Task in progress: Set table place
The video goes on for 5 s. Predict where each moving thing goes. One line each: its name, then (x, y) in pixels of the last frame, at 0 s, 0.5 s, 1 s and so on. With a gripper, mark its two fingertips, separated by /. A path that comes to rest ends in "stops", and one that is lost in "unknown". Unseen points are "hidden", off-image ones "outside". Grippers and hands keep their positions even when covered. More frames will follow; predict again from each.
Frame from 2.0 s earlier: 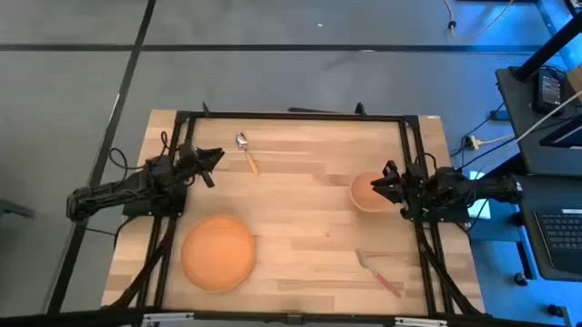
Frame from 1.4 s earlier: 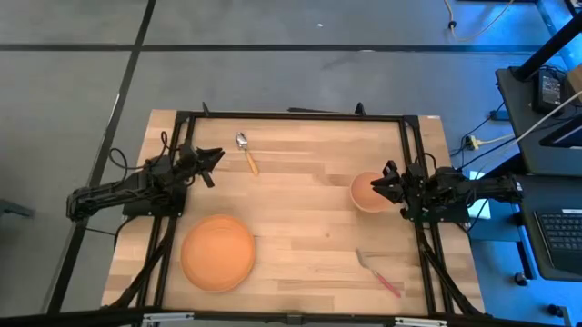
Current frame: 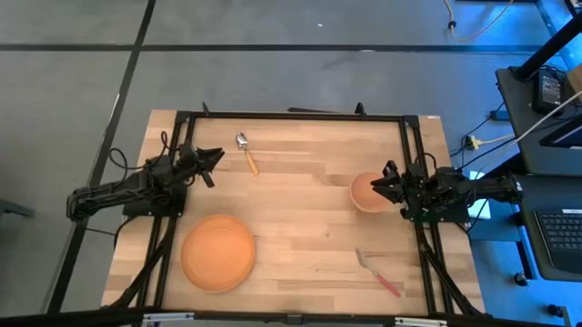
robot's left gripper: (223, 150)/(225, 152) (223, 150)/(225, 152) (224, 151)/(225, 153) (216, 155)/(215, 158) (193, 129)/(192, 133) (201, 111)/(201, 116) (207, 125)/(207, 128) (217, 176)/(218, 179) (224, 195)/(225, 199) (226, 215)/(225, 219) (229, 214)/(229, 218)
robot's right gripper: (374, 188)/(372, 183) (373, 185)/(371, 180) (376, 178)/(373, 174) (396, 167)/(392, 164) (433, 149)/(427, 144) (417, 129)/(412, 122) (394, 131)/(390, 125) (363, 133)/(363, 126) (350, 139)/(351, 133) stops

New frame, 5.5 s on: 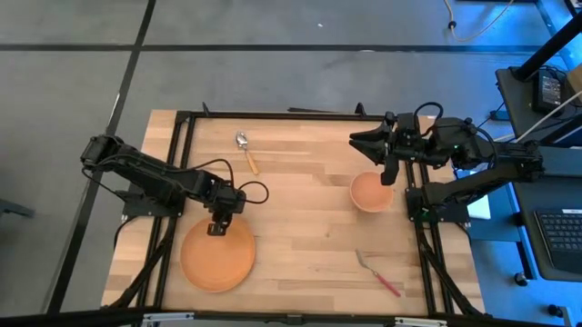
orange plate: (217, 253) (217, 253) (217, 253) (217, 253) (217, 254) (222, 255) (226, 256) (241, 250) (272, 220) (285, 213) (292, 209)
robot's left gripper: (230, 214)/(230, 218) (234, 216)/(234, 220) (235, 213)/(234, 219) (233, 213)/(232, 219) (230, 214)/(230, 220) (230, 215)/(230, 219) (231, 218)/(231, 220) (243, 214)/(243, 214) (256, 188)/(256, 188) (259, 189)/(259, 189) (264, 187)/(264, 187)

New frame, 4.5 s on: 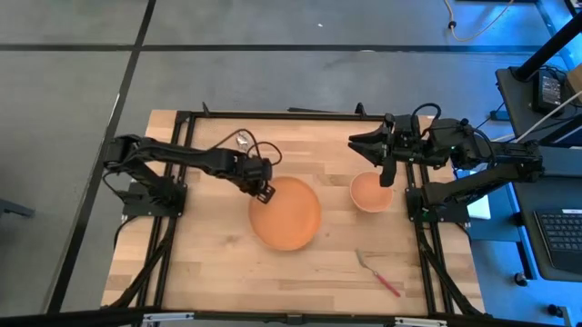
robot's left gripper: (259, 189)/(259, 189) (264, 187)/(264, 187) (262, 194)/(262, 194) (263, 201)/(263, 201) (258, 199)/(260, 200) (255, 195)/(258, 197) (251, 196)/(254, 198) (254, 196)/(257, 198) (253, 197)/(256, 198) (254, 190)/(257, 192) (273, 160)/(276, 163)
robot's right gripper: (348, 144)/(349, 138) (348, 144)/(349, 138) (348, 145)/(349, 139) (348, 145)/(349, 139) (348, 145)/(349, 139) (348, 145)/(349, 139) (348, 147)/(348, 141) (348, 147)/(348, 141) (348, 147)/(348, 141) (348, 147)/(348, 141) (350, 159)/(351, 154)

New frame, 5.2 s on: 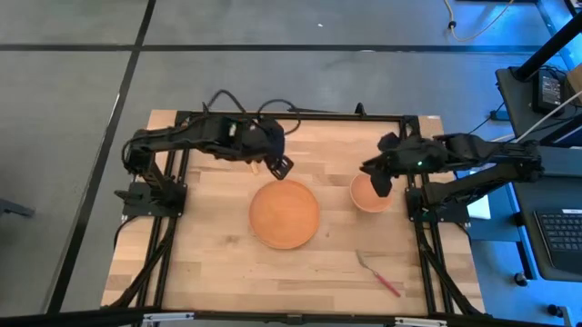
small pink bowl: (372, 192) (372, 192) (372, 192) (372, 192) (372, 192) (372, 192) (372, 192) (372, 192) (369, 190) (351, 185) (313, 187)
robot's left gripper: (278, 147)/(281, 149) (282, 129)/(285, 133) (282, 129)/(285, 133) (282, 129)/(285, 133) (282, 129)/(285, 133) (282, 129)/(285, 133) (282, 129)/(285, 133) (282, 129)/(285, 133) (282, 129)/(285, 133) (281, 124)/(283, 128) (262, 100)/(266, 104)
robot's right gripper: (360, 170)/(363, 166) (363, 188)/(366, 184) (360, 202)/(364, 199) (353, 206)/(357, 202) (353, 204)/(357, 201) (352, 202)/(356, 199) (353, 205)/(358, 202) (353, 207)/(358, 204) (356, 205)/(356, 204) (337, 195)/(338, 195) (310, 190)/(310, 190)

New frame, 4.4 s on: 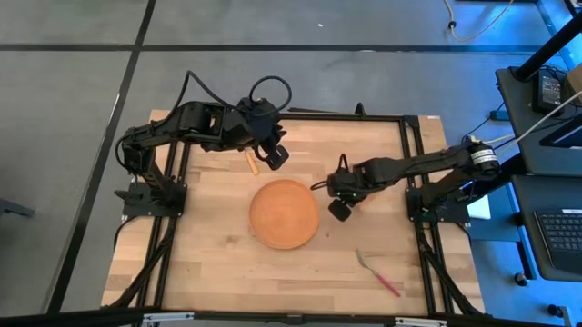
small pink bowl: (358, 184) (321, 186) (291, 191) (291, 204) (294, 209) (291, 203) (283, 199) (282, 200) (283, 204) (284, 206) (286, 208)
robot's left gripper: (282, 128)/(285, 132) (267, 105)/(270, 109) (254, 96)/(257, 99) (251, 99)/(254, 102) (251, 98)/(254, 102) (251, 99)/(254, 102) (253, 102)/(256, 105) (245, 106)/(248, 110) stops
robot's right gripper: (344, 199)/(344, 198) (315, 186)/(315, 186) (300, 212)/(300, 212) (300, 223)/(300, 223) (304, 226)/(303, 226) (312, 220)/(312, 220) (303, 216)/(302, 216) (295, 221)/(295, 221) (296, 225)/(296, 224) stops

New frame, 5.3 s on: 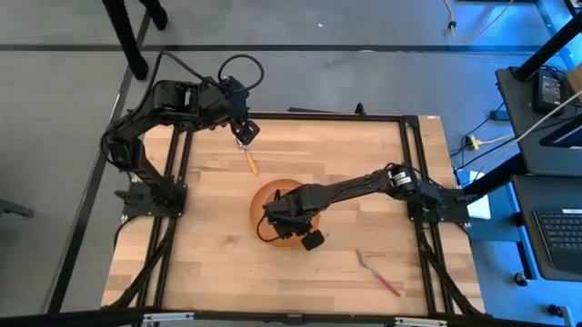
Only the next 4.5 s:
robot's left gripper: (245, 106)/(248, 109) (245, 106)/(248, 109) (245, 106)/(248, 109) (248, 116)/(251, 118) (248, 116)/(251, 119) (248, 117)/(251, 120) (250, 124)/(253, 127) (250, 123)/(253, 127) (248, 117)/(251, 120) (248, 115)/(251, 118)
robot's right gripper: (297, 231)/(295, 227) (296, 231)/(293, 225) (307, 226)/(305, 220) (312, 216)/(312, 209) (322, 201)/(323, 194) (335, 220)/(337, 214) (350, 201)/(353, 194) (346, 197)/(346, 190) (333, 214)/(333, 210) (378, 254)/(381, 251)

